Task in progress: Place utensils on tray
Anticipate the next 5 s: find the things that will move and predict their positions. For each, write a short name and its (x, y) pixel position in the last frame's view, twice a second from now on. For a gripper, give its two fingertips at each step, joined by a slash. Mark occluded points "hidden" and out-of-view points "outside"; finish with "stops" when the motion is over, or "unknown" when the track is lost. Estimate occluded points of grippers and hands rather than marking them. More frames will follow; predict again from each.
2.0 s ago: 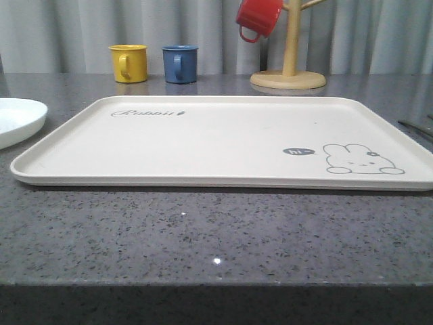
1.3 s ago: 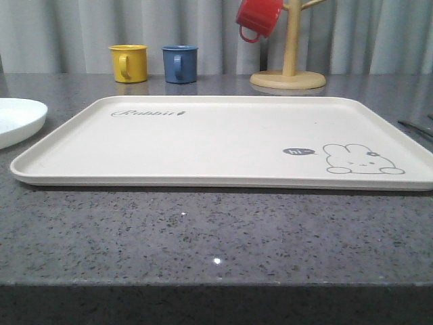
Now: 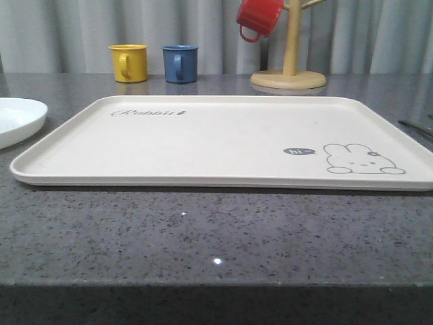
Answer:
white plate: (18, 122) (18, 122) (18, 122) (18, 122) (18, 122) (20, 123) (21, 116) (30, 53) (117, 110) (153, 137) (154, 138)
robot's left gripper: outside outside outside outside outside outside outside outside (53, 63)/(54, 63) (86, 114)/(101, 109) (72, 3)/outside

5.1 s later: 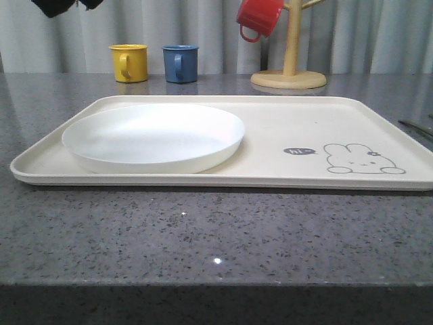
metal fork: (419, 129) (419, 129) (419, 129) (419, 129) (419, 129) (419, 129) (419, 129) (407, 93) (362, 71) (312, 129) (301, 139)
robot's right gripper: outside outside outside outside outside outside outside outside (333, 51)/(340, 51) (300, 123)/(307, 124) (283, 133)/(303, 137)

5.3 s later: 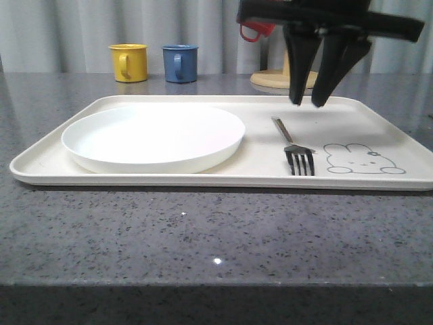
pair of metal chopsticks: (430, 116) (430, 116) (430, 116) (430, 117) (429, 117) (423, 109) (396, 82) (365, 112) (334, 142) (332, 145) (332, 145)
robot's right gripper: (301, 90)/(323, 93) outside outside outside outside outside (389, 84)/(403, 87) (339, 140)/(354, 143) (331, 119)/(363, 127) outside outside

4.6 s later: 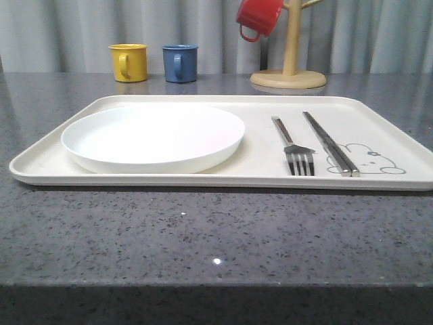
robot's right gripper: outside outside outside outside outside (388, 111)/(396, 113) (374, 131)/(387, 134) (381, 89)/(407, 94) outside outside outside

